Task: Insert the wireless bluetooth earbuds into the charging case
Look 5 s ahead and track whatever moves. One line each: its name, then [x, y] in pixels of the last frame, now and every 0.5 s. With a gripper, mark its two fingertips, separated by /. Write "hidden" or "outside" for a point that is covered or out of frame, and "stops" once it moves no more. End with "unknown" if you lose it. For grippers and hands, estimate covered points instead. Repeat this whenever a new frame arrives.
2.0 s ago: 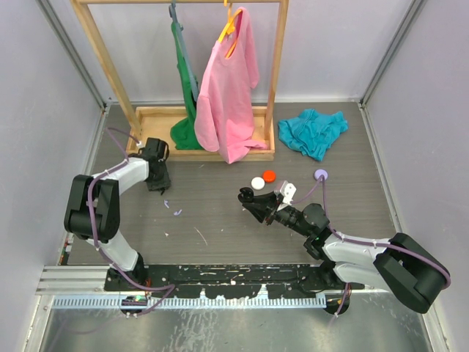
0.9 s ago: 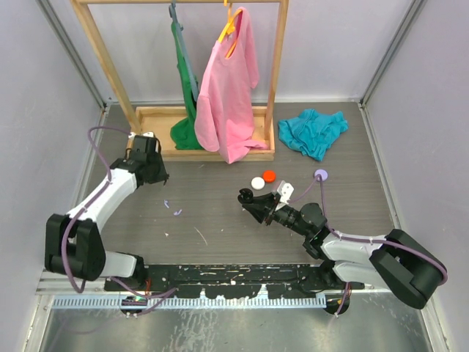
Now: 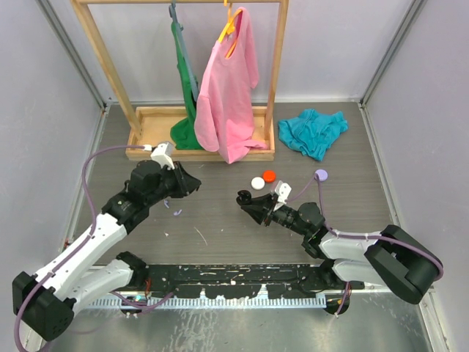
black charging case: [243, 197] [241, 199] [242, 199] [243, 199] [243, 199] [243, 199] [243, 199] [243, 199] [241, 201] [237, 203] [234, 204]
black earbud: [197, 188] [220, 194] [238, 197] hidden hidden hidden hidden hidden hidden hidden hidden
robot's left gripper: [196, 182]/[199, 181] [220, 186]/[223, 186] [236, 192]/[239, 193] [241, 194]/[244, 195] [243, 192]/[246, 194] [241, 194]/[244, 195] [239, 195]/[243, 196] [237, 195]/[244, 198] [226, 192]/[241, 200] [217, 187]/[232, 195] [230, 196]/[240, 202]
robot's right gripper: [242, 205]/[245, 200] [240, 206]/[243, 201] [240, 207]/[242, 201] [240, 206]/[242, 200] [240, 206]/[242, 200] [240, 207]/[243, 201] [240, 207]/[243, 201] [240, 207]/[243, 201] [240, 208]/[243, 202] [234, 211]/[236, 204] [231, 211]/[232, 204]

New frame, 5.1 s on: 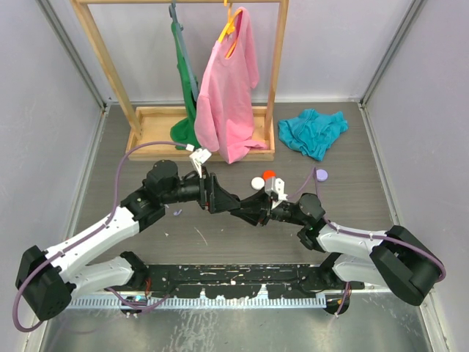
black charging case: [234, 205] [232, 208] [251, 201] [269, 192] [271, 189] [272, 188] [272, 188] [272, 188] [272, 188] [272, 188] hidden
purple charging case: [321, 175] [321, 175] [321, 175] hidden hidden hidden [321, 175] [319, 176] [314, 177] hidden [230, 191]
robot's left gripper: [231, 197]/[240, 203] [226, 195]/[234, 203] [179, 178]/[204, 186] [143, 178]/[173, 186] [134, 181]/[164, 187] [128, 182]/[159, 187] [126, 183]/[157, 187] [124, 183]/[155, 187] [137, 184]/[165, 189] [156, 187]/[181, 191] [180, 192]/[199, 195]
robot's right gripper: [231, 211]/[232, 204] [232, 213]/[234, 207] [249, 207]/[253, 204] [267, 196]/[271, 197] [267, 189]/[275, 192] [287, 175]/[306, 178] [314, 173]/[334, 179] [314, 174]/[329, 178] [303, 174]/[316, 176] [259, 178]/[271, 172] [226, 202]/[231, 187]

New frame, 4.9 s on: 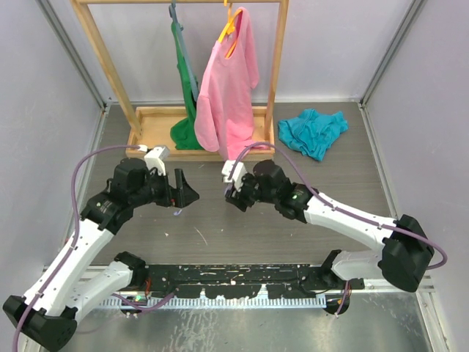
purple charging case: [230, 191] hidden hidden hidden hidden [208, 187] [219, 189] [222, 191] [224, 193] [225, 195] [225, 197]
robot's left gripper: [178, 192]/[198, 195] [198, 197]/[208, 198] [204, 198]/[210, 198] [206, 199]/[208, 199] [202, 195]/[204, 195] [203, 185]/[205, 186] [215, 189]/[217, 191] [218, 190]/[219, 193] [220, 193]/[221, 195] [221, 194]/[222, 197] [215, 188]/[222, 205]
robot's right gripper: [228, 199]/[233, 185] [215, 210]/[215, 193] [209, 209]/[208, 193] [207, 209]/[207, 192] [216, 202]/[222, 177] [224, 198]/[236, 175] [222, 202]/[231, 178] [223, 205]/[226, 187] [222, 203]/[222, 193] [222, 202]/[222, 195] [222, 205]/[222, 198]

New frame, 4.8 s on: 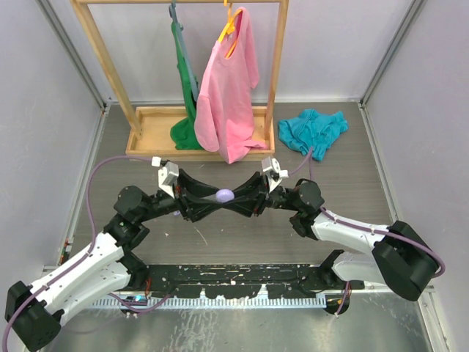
robot's left gripper: [219, 190]/[222, 202] [214, 186]/[223, 202] [208, 180]/[220, 193] [203, 180]/[219, 190] [211, 192]/[224, 204] [207, 188]/[222, 199] [203, 184]/[220, 192] [186, 188]/[207, 190] [161, 202]/[181, 197] [161, 204]/[171, 202] [162, 202]/[169, 201]

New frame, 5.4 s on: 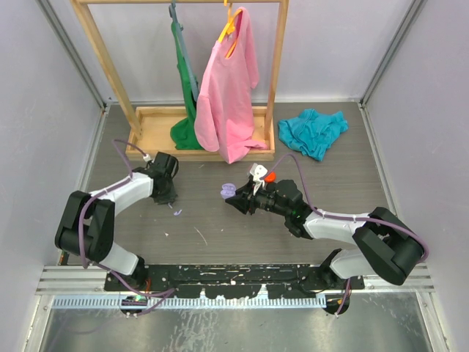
purple earbud: [169, 205] [176, 193] [187, 183] [198, 182] [206, 184] [214, 186] [222, 188] stops
robot's left gripper: [167, 202]/[170, 201] [172, 187]/[175, 187] [185, 176]/[187, 176] [198, 178]/[199, 180] [215, 188]/[217, 191] [220, 186]/[222, 189] stops

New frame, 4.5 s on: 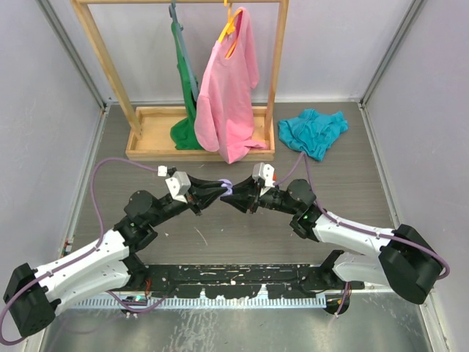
robot's left gripper: [225, 183]/[226, 186] [222, 185]/[223, 188] [224, 186]/[226, 189] [224, 187]/[226, 190] [222, 188]/[224, 192] [223, 189]/[226, 194] [221, 187]/[226, 197] [218, 180]/[227, 192] [221, 188]/[230, 196] stops

